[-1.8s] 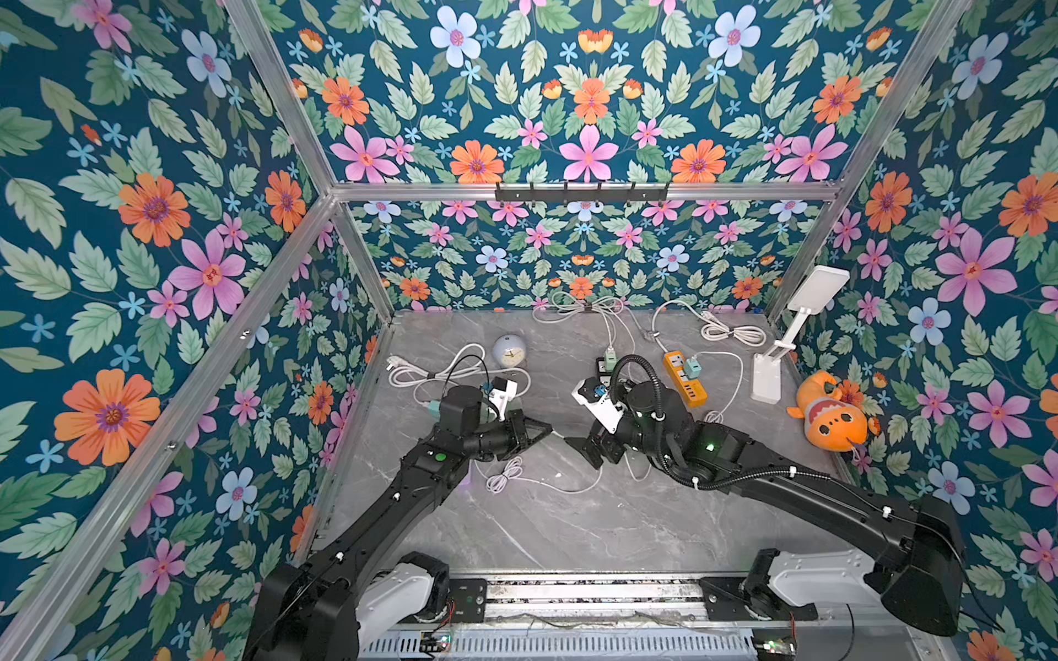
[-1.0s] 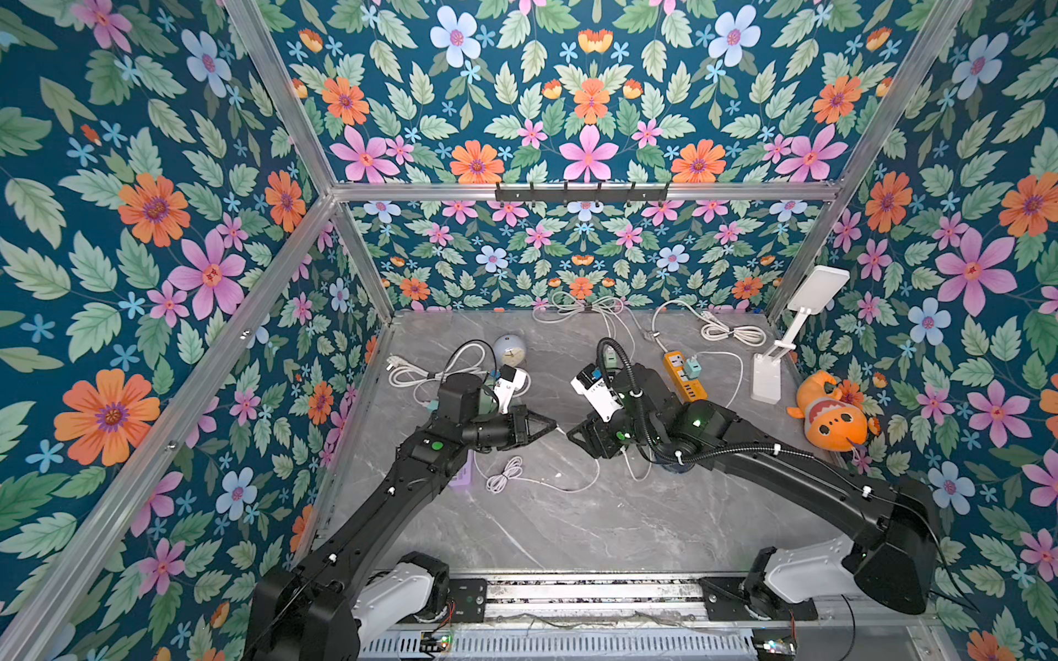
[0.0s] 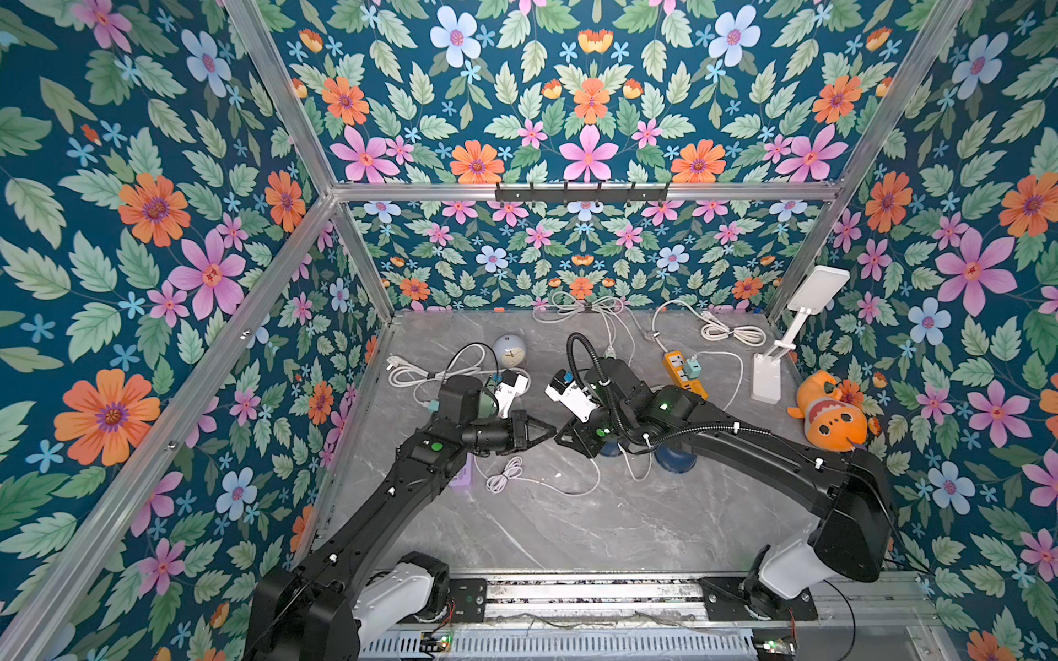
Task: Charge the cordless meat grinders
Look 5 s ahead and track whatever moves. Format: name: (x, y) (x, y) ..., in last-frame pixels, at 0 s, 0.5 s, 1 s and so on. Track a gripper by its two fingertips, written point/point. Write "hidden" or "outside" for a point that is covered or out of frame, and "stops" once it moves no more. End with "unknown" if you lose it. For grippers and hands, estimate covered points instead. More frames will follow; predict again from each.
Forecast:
green cordless meat grinder: hidden hidden hidden (493, 402) (518, 411) (553, 449) (547, 491) (551, 517) (557, 540) (562, 544) (566, 528)
white bundled charging cable: (541, 474) (539, 478) (542, 481) (545, 485) (546, 486) (545, 486) (544, 489) (547, 499) (549, 503) (549, 504) (550, 493)
robot's left gripper: (556, 432)/(557, 432) (555, 433)/(560, 431) (488, 399)/(520, 389) (476, 392)/(512, 387) (483, 395)/(511, 390) (487, 408)/(516, 404) (500, 448)/(532, 440) (522, 512)/(555, 500) (531, 526)/(564, 508) (544, 517)/(577, 499) (532, 488)/(567, 471)
robot's right gripper: (557, 439)/(564, 431) (560, 438)/(561, 436) (575, 435)/(577, 434) (588, 444)/(590, 442) (590, 446)/(592, 444) (588, 442)/(589, 440) (581, 467)/(583, 465) (572, 476)/(573, 475) (572, 484)/(574, 483) (573, 480)/(574, 479) (572, 474)/(596, 458)

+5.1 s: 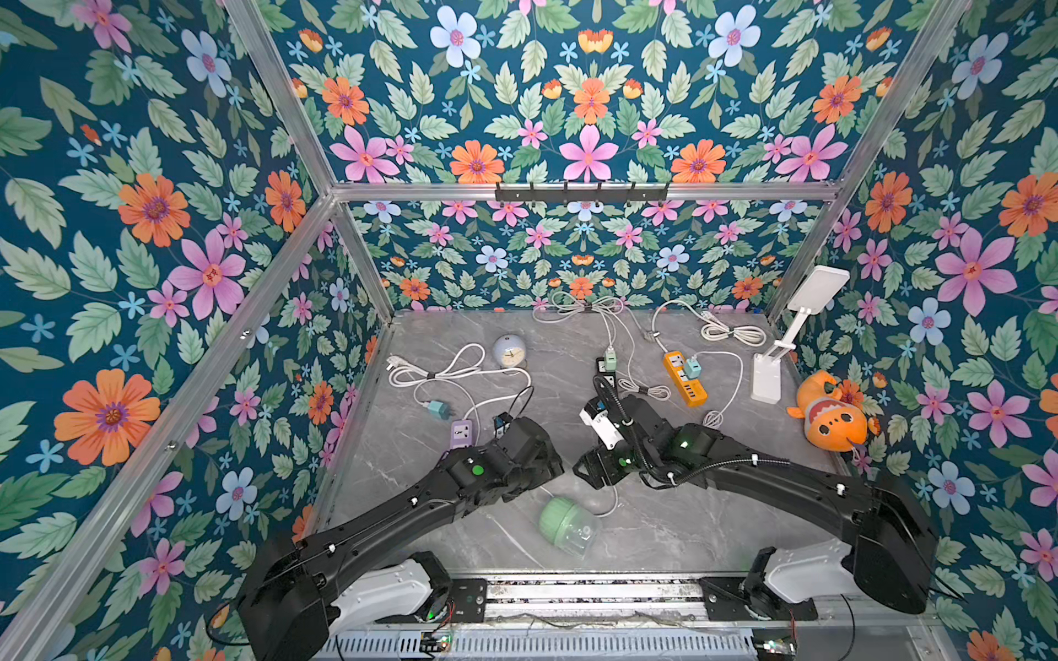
green cordless meat grinder: (567, 524) (570, 516) (572, 514) (571, 512) (568, 501) (563, 481) (560, 476) (559, 473) (545, 458) (541, 441) (548, 438)
robot's left gripper: (526, 480)/(560, 462) (493, 476)/(527, 457) (491, 486)/(524, 467) (494, 491)/(527, 472) (513, 491)/(542, 466) (535, 474)/(560, 448) (545, 479)/(568, 454) (547, 476)/(566, 455) (526, 452)/(553, 435) (523, 420)/(558, 413) (518, 432)/(555, 424)
robot's right gripper: (575, 471)/(601, 454) (582, 522)/(606, 492) (578, 537)/(601, 503) (575, 538)/(595, 505) (573, 527)/(590, 497) (563, 502)/(582, 471) (555, 496)/(573, 467) (557, 496)/(574, 468) (574, 473)/(598, 441) (589, 475)/(615, 446) (595, 475)/(623, 446)

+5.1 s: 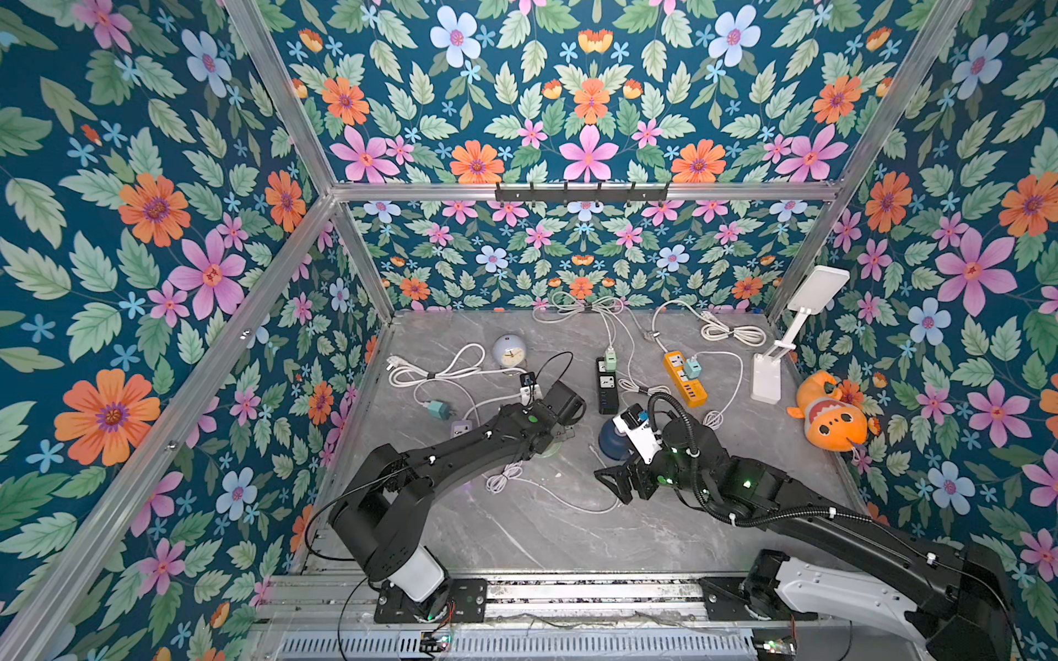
green cordless meat grinder: (549, 438) (553, 437) (558, 437) (560, 436) (539, 428) (523, 426) (528, 425) (553, 428) stops
robot's left gripper: (520, 431)/(560, 422) (535, 445)/(573, 430) (515, 424)/(546, 405) (496, 422)/(528, 406) (483, 431)/(515, 416) (477, 425)/(508, 406) (504, 422)/(528, 403) (544, 427)/(567, 411) (501, 427)/(532, 408) (488, 433)/(517, 413) (515, 434)/(538, 415)
robot's right gripper: (595, 475)/(623, 446) (594, 472)/(622, 444) (592, 450)/(594, 448) (584, 439)/(586, 438) (560, 426)/(562, 425) (541, 416)/(557, 412) (561, 425)/(587, 417) (571, 422)/(590, 416) (571, 415)/(580, 413) (536, 406)/(553, 403) (564, 417)/(588, 411)

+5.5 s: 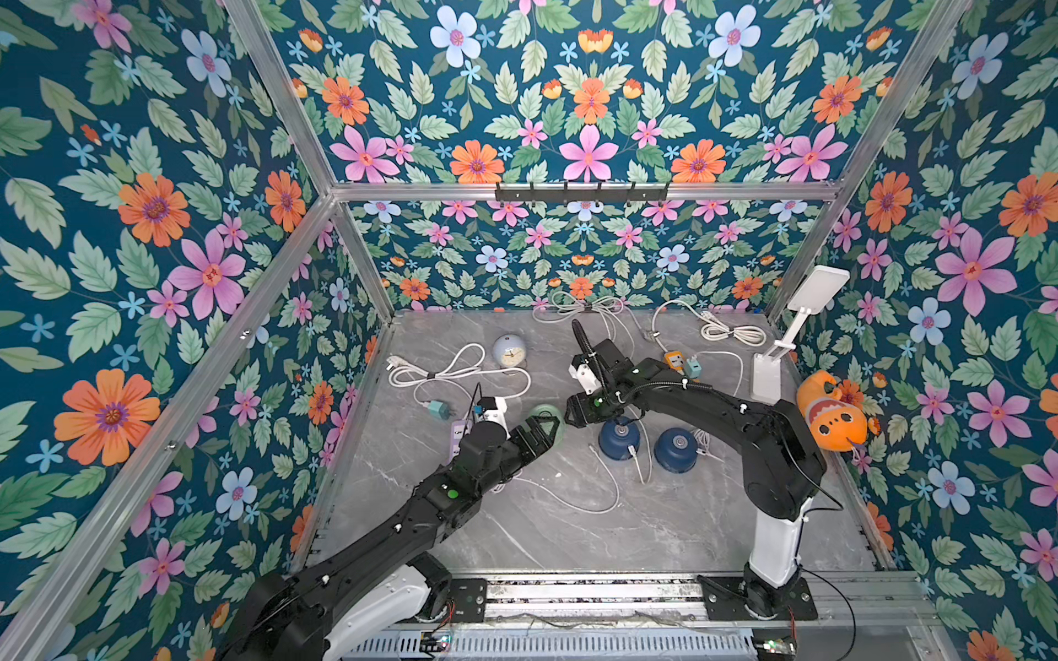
green cordless meat grinder: (546, 423) (530, 425) (521, 426) stops
robot's left gripper: (533, 439)/(557, 421) (499, 455)/(529, 435) (511, 461)/(536, 451) (531, 473)/(556, 467) (522, 472)/(547, 464) (522, 466)/(548, 459) (512, 450)/(540, 445) (508, 452)/(534, 449) (506, 454)/(532, 451) (504, 453)/(530, 449) (512, 444)/(539, 437)
robot's right gripper: (567, 420)/(589, 414) (540, 409)/(562, 402) (591, 445)/(603, 440) (620, 497)/(629, 495) (610, 483)/(619, 482) (603, 489)/(617, 487) (611, 512)/(626, 514) (606, 509)/(622, 513) (613, 508)/(628, 512) (609, 503)/(623, 507) (594, 507)/(596, 507)

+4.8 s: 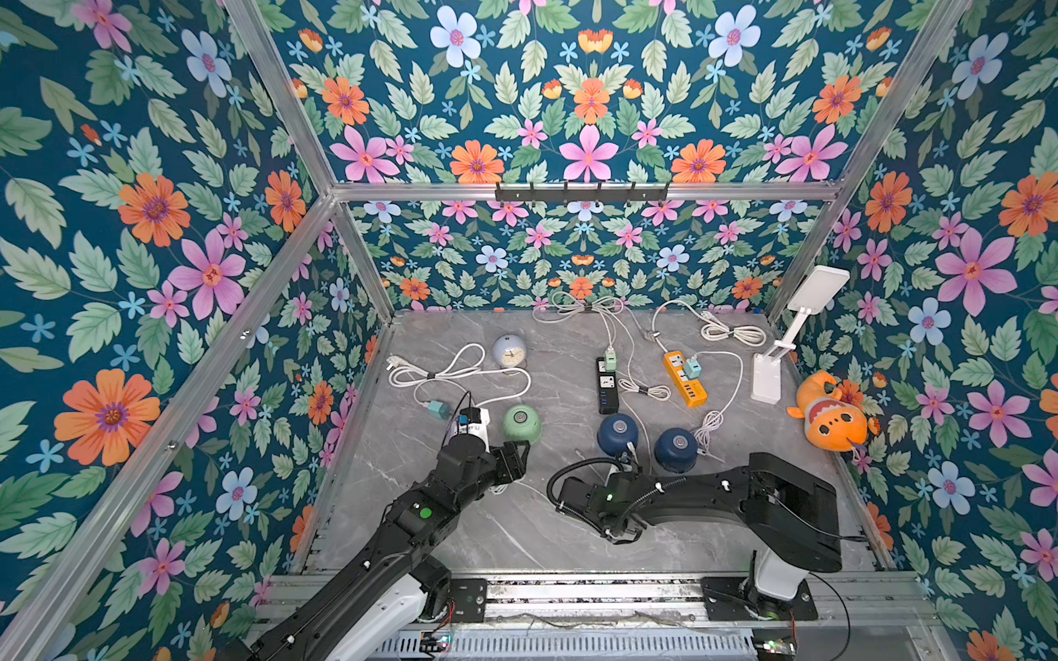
white bundled charging cable: (546, 487) (545, 482) (552, 471) (557, 464) (557, 463) (556, 463) (555, 463) stops
robot's left gripper: (503, 450)/(529, 445) (516, 442)/(539, 431) (525, 429)/(534, 410) (535, 416)/(537, 401) (525, 422)/(533, 399) (531, 419)/(534, 404) (532, 414)/(534, 406) (533, 411)/(533, 411) (550, 400)/(551, 399) (552, 407)/(553, 406) (550, 412)/(551, 411)
robot's right gripper: (612, 506)/(613, 506) (592, 495)/(594, 495) (612, 453)/(614, 453) (600, 443)/(601, 443) (603, 439)/(604, 439) (597, 438)/(598, 437) (593, 438)/(595, 438) (594, 441)/(595, 441) (588, 440)/(610, 428) (554, 431)/(569, 420) (547, 425)/(553, 421)

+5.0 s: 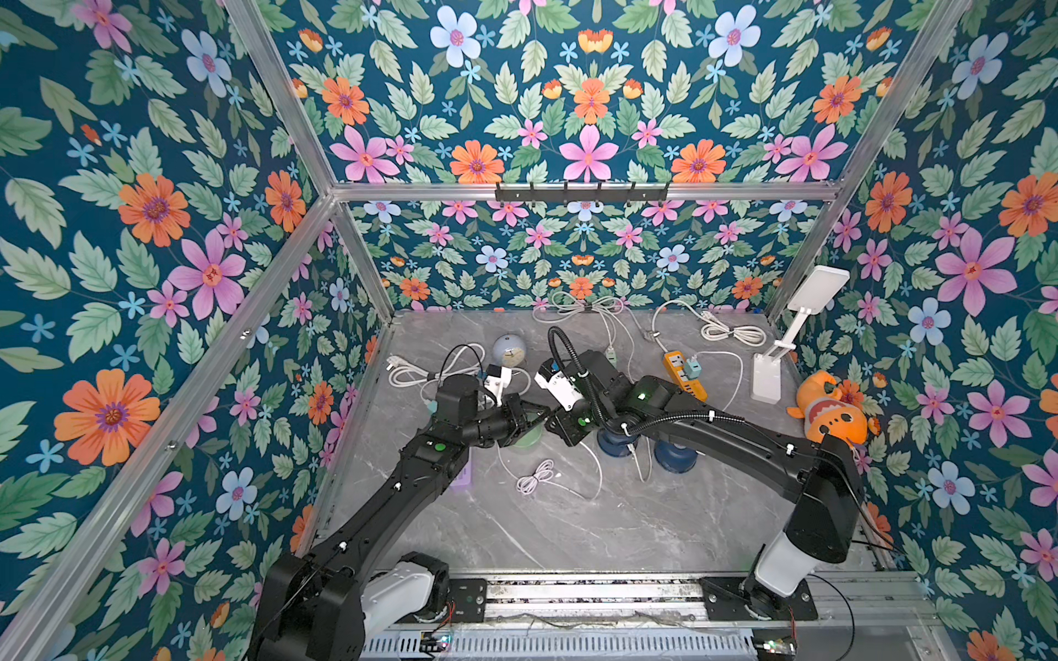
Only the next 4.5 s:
robot's left gripper: (550, 412)/(551, 411) (549, 412)/(550, 411) (550, 412)/(550, 411) (536, 415)/(550, 399) (494, 447)/(518, 438) (502, 460)/(530, 459) (506, 451)/(535, 456) (505, 448)/(534, 453) stops
robot's right gripper: (547, 425)/(553, 421) (545, 426)/(551, 422) (543, 424)/(548, 421) (546, 420)/(548, 418) (563, 409)/(565, 408) (543, 401)/(545, 401) (532, 406)/(534, 406) (528, 410)/(529, 410) (531, 417)/(532, 417) (533, 422)/(534, 422)

